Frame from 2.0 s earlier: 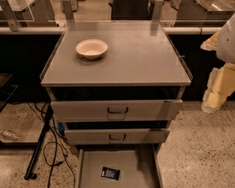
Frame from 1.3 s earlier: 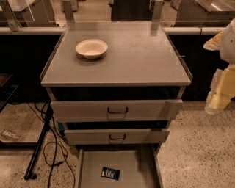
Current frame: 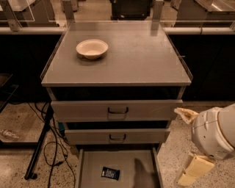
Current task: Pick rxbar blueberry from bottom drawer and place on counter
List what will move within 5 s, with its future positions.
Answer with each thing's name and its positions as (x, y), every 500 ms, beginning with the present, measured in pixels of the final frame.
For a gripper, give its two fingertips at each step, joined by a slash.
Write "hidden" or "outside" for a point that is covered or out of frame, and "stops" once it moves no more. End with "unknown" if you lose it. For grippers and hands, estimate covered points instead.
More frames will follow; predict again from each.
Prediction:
gripper: (175, 110)/(181, 184) (173, 113)/(178, 185) (167, 122)/(170, 187) (162, 134)/(163, 187) (156, 149)/(158, 187) (145, 157)/(144, 187) (142, 157)/(141, 187) (134, 152)/(131, 187) (128, 150)/(123, 186) (124, 155)/(121, 187) (122, 157)/(118, 187)

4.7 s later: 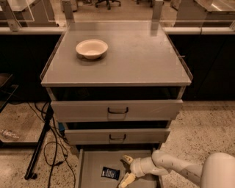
gripper: (123, 156)/(120, 187) (122, 157)/(118, 187) (120, 157)/(115, 187) (119, 158)/(113, 187) (117, 159)/(112, 187) (117, 161)/(112, 187) (116, 161)/(111, 187) (116, 161)/(109, 185) (115, 162)/(109, 178) (114, 164)/(110, 175) (113, 166)/(109, 176)

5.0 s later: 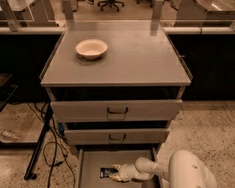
dark blue snack bar: (109, 173) (111, 175) (112, 178) stops
gripper: (113, 166)/(109, 176) (113, 167)/(111, 174) (113, 169)/(113, 171) (114, 170)/(114, 173) (114, 170)/(114, 173) (115, 169)/(114, 177) (118, 163)/(117, 183) (120, 157)/(119, 187) (120, 158)/(118, 187) (120, 159)/(117, 187) (116, 162)/(115, 187)

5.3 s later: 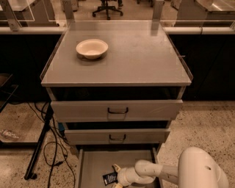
dark blue snack bar: (112, 178) (112, 178) (112, 178) (112, 178) (111, 179) (110, 181) (109, 183) (109, 183) (111, 183) (114, 181) (120, 176)
gripper: (113, 165)/(113, 187) (113, 165)/(113, 187) (115, 165)/(114, 187) (115, 167)/(114, 187) (113, 170)/(111, 185) (111, 173)/(110, 184) (111, 176)/(109, 186) (111, 176)/(109, 186) (112, 175)/(111, 182) (115, 174)/(115, 176) (120, 170)/(120, 173)

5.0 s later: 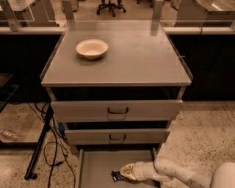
gripper: (120, 170)/(120, 173) (120, 168)/(120, 171) (121, 165)/(121, 167) (122, 163)/(122, 165) (123, 156)/(123, 166) (124, 145)/(125, 169) (129, 133)/(130, 174) (129, 138)/(130, 178) (130, 142)/(130, 182) (128, 147)/(128, 186) (129, 145)/(129, 182)

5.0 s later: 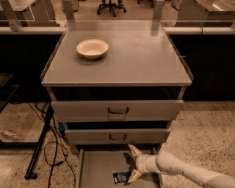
gripper: (129, 145)/(129, 182) (128, 146)/(128, 184) (128, 149)/(130, 187) (129, 151)/(132, 187) (128, 151)/(132, 187) (129, 153)/(132, 187) (127, 153)/(130, 187) (129, 154)/(131, 187) (130, 155)/(132, 187) (132, 156)/(133, 187) (132, 157)/(134, 187)

